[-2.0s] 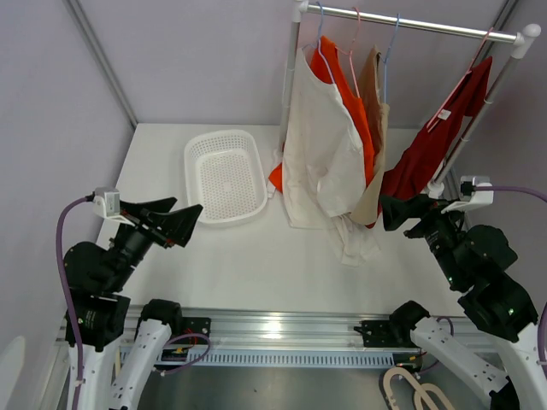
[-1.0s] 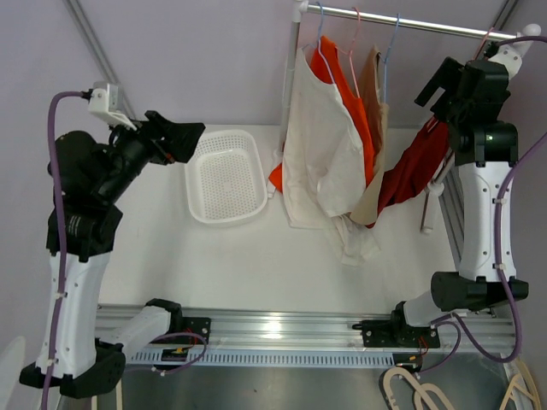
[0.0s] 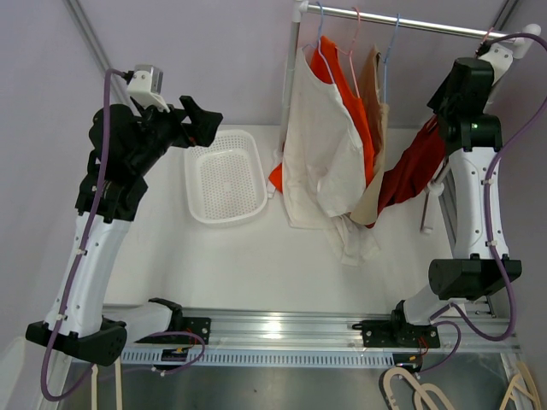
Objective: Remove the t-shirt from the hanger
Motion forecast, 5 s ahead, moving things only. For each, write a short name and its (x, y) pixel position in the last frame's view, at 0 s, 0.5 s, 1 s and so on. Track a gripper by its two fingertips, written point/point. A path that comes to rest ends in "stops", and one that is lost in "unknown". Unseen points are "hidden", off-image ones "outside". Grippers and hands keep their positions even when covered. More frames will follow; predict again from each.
dark red t-shirt: (430, 145) (428, 147) (427, 150) (414, 140) (414, 135) (411, 167) (407, 168) (404, 171) (403, 168) (400, 179) (393, 200)
pink wire hanger: (462, 85) (459, 86) (458, 86) (445, 73) (455, 96) (449, 126) (447, 123) (444, 125) (442, 124) (438, 130) (435, 146)
robot's left gripper: (188, 111)/(221, 114) (189, 109)/(221, 113) (188, 109)/(221, 113) (188, 109)/(221, 113) (208, 116)/(242, 125) (288, 190)/(313, 225) (340, 220)/(359, 256) (374, 208)/(396, 245) (394, 223)/(403, 240) (406, 246)/(406, 246) (388, 265)/(388, 265)
robot's right gripper: (445, 97)/(457, 104) (448, 92)/(454, 95) (450, 93)/(450, 93) (437, 82)/(437, 82) (449, 101)/(449, 101) (447, 129)/(447, 129) (439, 131)/(439, 131) (435, 135)/(435, 135) (431, 135)/(431, 135) (430, 130)/(430, 130) (438, 131)/(438, 131)

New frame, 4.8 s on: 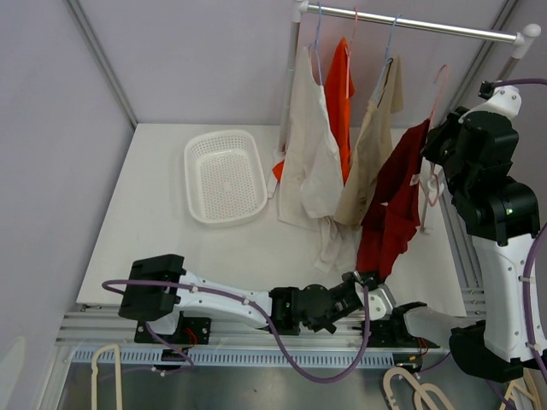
dark red t-shirt: (394, 203) (391, 195) (387, 213) (357, 224) (259, 209) (219, 152) (229, 151) (235, 164) (236, 184) stops
pink wire hanger: (433, 143) (438, 150) (439, 120) (444, 98) (453, 84) (457, 82) (453, 90) (452, 96) (456, 97) (460, 97) (462, 99)
robot's left gripper: (391, 269)/(391, 269) (397, 197)/(397, 197) (395, 183)/(395, 183) (371, 175)/(371, 175) (249, 72)/(249, 72) (185, 17)/(185, 17) (215, 53)/(215, 53) (211, 103)/(211, 103) (229, 156)/(229, 156) (234, 177)/(248, 171) (222, 139)/(251, 131)
robot's right gripper: (435, 132)/(435, 132) (446, 133)/(446, 133) (450, 107)/(450, 107) (450, 87)/(450, 87) (462, 74)/(462, 74) (461, 79)/(461, 79) (455, 99)/(455, 99) (451, 93)/(471, 103) (393, 77)/(417, 84) (367, 77)/(386, 82) (368, 77)/(384, 80)

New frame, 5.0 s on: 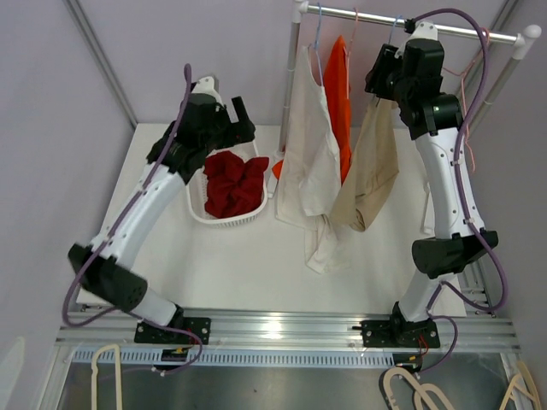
tan t-shirt: (371, 154) (370, 147) (371, 139) (378, 147) (384, 158) (379, 154) (378, 157) (380, 181) (376, 199) (360, 192) (306, 169)
orange t-shirt: (334, 118) (337, 123) (340, 126) (339, 128) (335, 130) stops
blue wire hanger: (380, 82) (381, 78) (385, 71) (406, 89) (418, 94) (405, 100) (407, 104) (412, 106) (417, 114) (419, 131) (423, 111)
robot's left gripper: (223, 134)/(254, 128) (268, 128)/(302, 145) (297, 139)/(328, 163) (331, 165)/(359, 199) (353, 210)/(373, 248) (358, 186)/(381, 219) (374, 198)/(374, 198) (386, 260)/(386, 260) (375, 228)/(375, 228) (359, 127)/(359, 127) (339, 193)/(339, 193)
robot's right gripper: (369, 77)/(383, 80) (375, 75)/(375, 75) (385, 68)/(385, 68) (404, 93)/(404, 93) (413, 100)/(413, 100) (400, 106)/(400, 106) (401, 109)/(401, 109) (408, 103)/(408, 103) (421, 92)/(421, 92) (422, 108)/(422, 108) (423, 77)/(423, 77)

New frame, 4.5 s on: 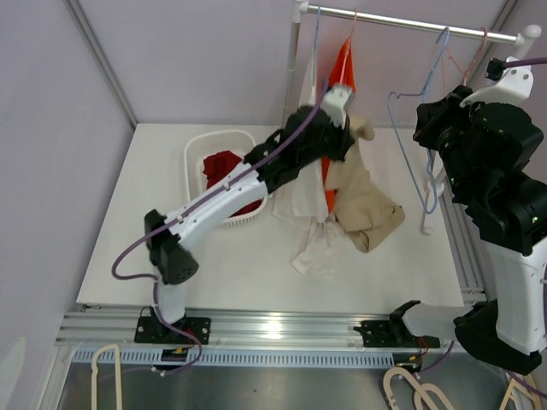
dark red t-shirt: (234, 184) (234, 184) (234, 184) (234, 184) (234, 184) (234, 184) (234, 184) (234, 184) (234, 184) (234, 182) (224, 171)
tan t-shirt: (359, 191) (303, 168) (247, 144) (220, 109) (233, 154) (233, 187) (231, 194) (232, 191) (232, 191) (233, 188) (225, 175)
blue wire hanger: (420, 132) (423, 110) (426, 87) (428, 73) (414, 87) (420, 88) (394, 190) (398, 206) stops
white plastic basket: (226, 177) (226, 177) (226, 177) (226, 177) (226, 177) (226, 177) (226, 177) (226, 177) (226, 177) (226, 174) (218, 166)
robot's left gripper: (355, 142)/(355, 142) (334, 187)/(334, 187) (245, 65)/(245, 65) (209, 2)/(209, 2) (223, 61)/(223, 61) (233, 145)/(233, 145) (232, 168)/(232, 168) (214, 170)/(237, 158) (210, 160)/(240, 152) (236, 199)/(260, 191) (220, 176)/(243, 165)
robot's right gripper: (424, 106)/(424, 106) (422, 75)/(422, 75) (427, 55)/(427, 55) (432, 52)/(432, 52) (417, 77)/(417, 77) (426, 71)/(429, 72) (433, 56)/(449, 62) (360, 148)/(377, 150) (388, 196)/(414, 206) (396, 207)/(416, 221) (401, 210)/(416, 222)

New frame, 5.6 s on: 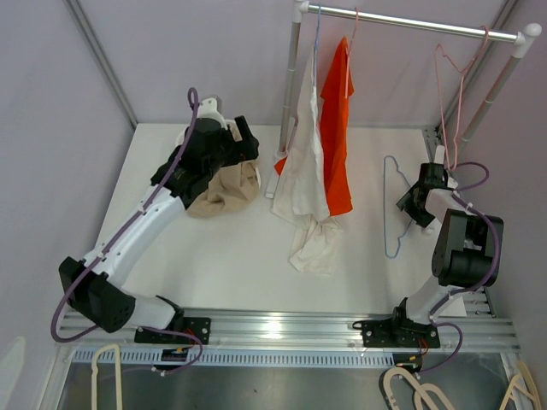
blue wire hanger: (397, 207) (397, 204) (381, 206) (379, 213) (368, 198) (365, 152) (382, 96) (402, 83) (415, 82) (415, 88) (414, 87)
robot's left gripper: (226, 149)/(256, 143) (222, 158)/(253, 154) (227, 161)/(258, 158) (231, 165)/(264, 165) (232, 167)/(266, 169) (231, 168)/(265, 171) (231, 168)/(265, 171) (239, 164)/(273, 168) (245, 164)/(279, 169) stops
robot's right gripper: (404, 211)/(417, 222) (411, 217)/(411, 217) (395, 210)/(395, 210) (397, 223)/(397, 223) (375, 209)/(375, 209) (366, 145)/(366, 145) (385, 95)/(385, 95) (408, 76)/(408, 76) (416, 82)/(416, 82) (410, 83)/(416, 85) (371, 75)/(392, 79)

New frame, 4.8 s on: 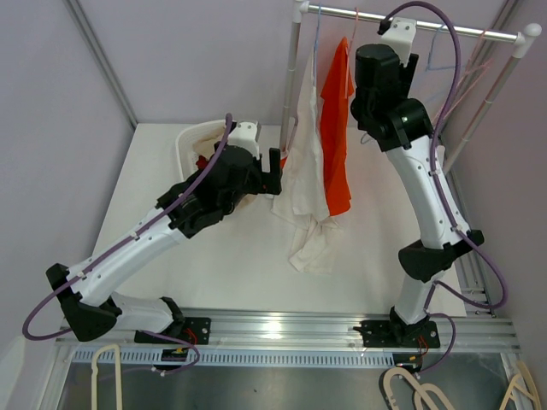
orange t-shirt: (335, 134) (335, 134) (330, 136) (332, 136) (336, 134) (336, 132) (339, 124) (347, 147) (354, 157) (351, 162) (356, 186)
blue wire hanger: (414, 87) (416, 85) (420, 86) (423, 87) (424, 88) (425, 90) stops
pink wire hanger: (347, 73) (347, 73) (342, 75) (343, 75) (348, 74) (350, 72) (353, 65) (363, 80) (385, 90) (376, 93) (378, 97)
robot's left gripper: (246, 166)/(280, 171) (246, 165)/(281, 171) (244, 166)/(280, 172) (244, 167)/(280, 172) (244, 167)/(279, 172) (242, 167)/(277, 173) (240, 166)/(275, 173) (271, 167)/(306, 190) (339, 207)/(368, 242) (347, 190)/(369, 214) (373, 219)/(373, 219)
robot's right gripper: (382, 77)/(403, 81) (361, 81)/(380, 84) (335, 92)/(353, 94) (329, 91)/(348, 92) (336, 80)/(355, 82) (352, 76)/(352, 76) (355, 57)/(355, 57) (366, 83)/(366, 83) (387, 99)/(387, 99) (375, 103)/(375, 103) (383, 94)/(383, 94)

